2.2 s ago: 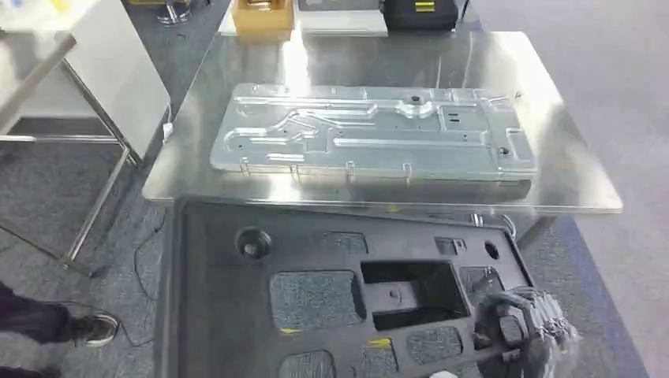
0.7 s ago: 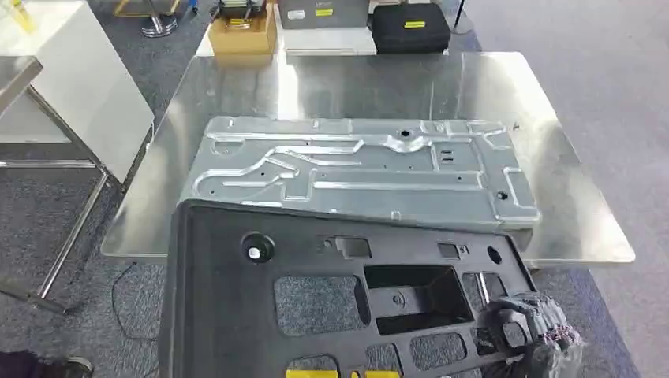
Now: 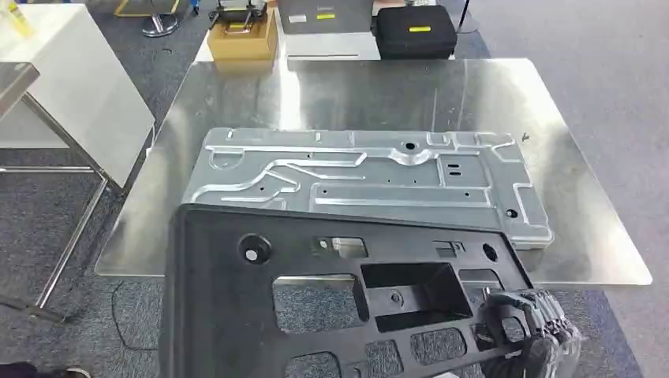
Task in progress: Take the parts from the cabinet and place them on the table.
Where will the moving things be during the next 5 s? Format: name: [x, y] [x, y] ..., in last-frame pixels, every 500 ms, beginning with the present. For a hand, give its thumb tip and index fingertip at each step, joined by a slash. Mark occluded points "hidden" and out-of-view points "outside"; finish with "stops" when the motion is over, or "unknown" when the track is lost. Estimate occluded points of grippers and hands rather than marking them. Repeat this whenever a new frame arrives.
black plastic license plate bracket: [356, 309] [329, 280] [371, 210] [412, 180] [428, 185] [430, 198] [422, 200] [425, 201] [417, 199] [412, 186] [408, 171]
five-fingered robot hand: [484, 335]/[482, 307] [466, 303]/[461, 280] [473, 238]/[472, 220] [483, 203]/[489, 184] [471, 211]/[482, 182] [436, 236]/[457, 182] [444, 265]/[473, 204] [467, 297]/[525, 224] [515, 317]/[585, 248] [525, 323]/[593, 256] [525, 326]/[588, 261]

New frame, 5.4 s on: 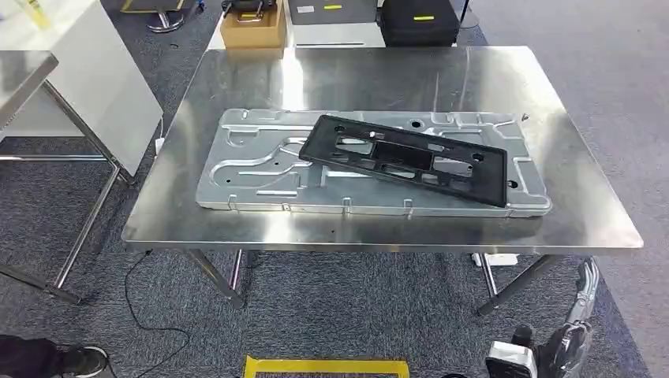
black plastic license plate bracket: [405, 159] [402, 145] [401, 132] [402, 119] [403, 107] [408, 91] [395, 73] [402, 62] [402, 52] [399, 43] [389, 34]
five-fingered robot hand: [525, 328]/[584, 264] [544, 334]/[591, 300] [556, 337]/[596, 322] outside outside outside outside outside outside outside outside

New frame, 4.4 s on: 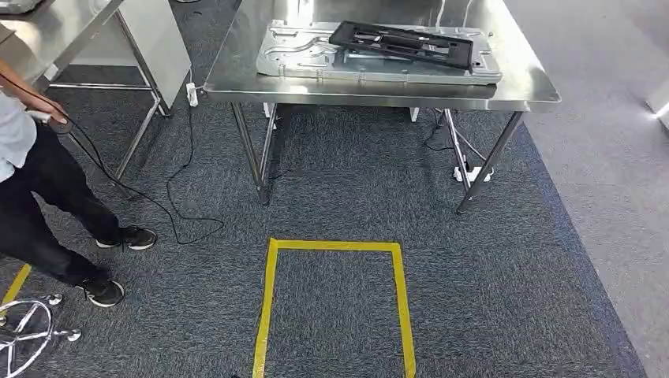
black plastic license plate bracket: [401, 45] [391, 36] [380, 26] [326, 22] [278, 22] [217, 32] [151, 45] [88, 58] [34, 73] hidden hidden

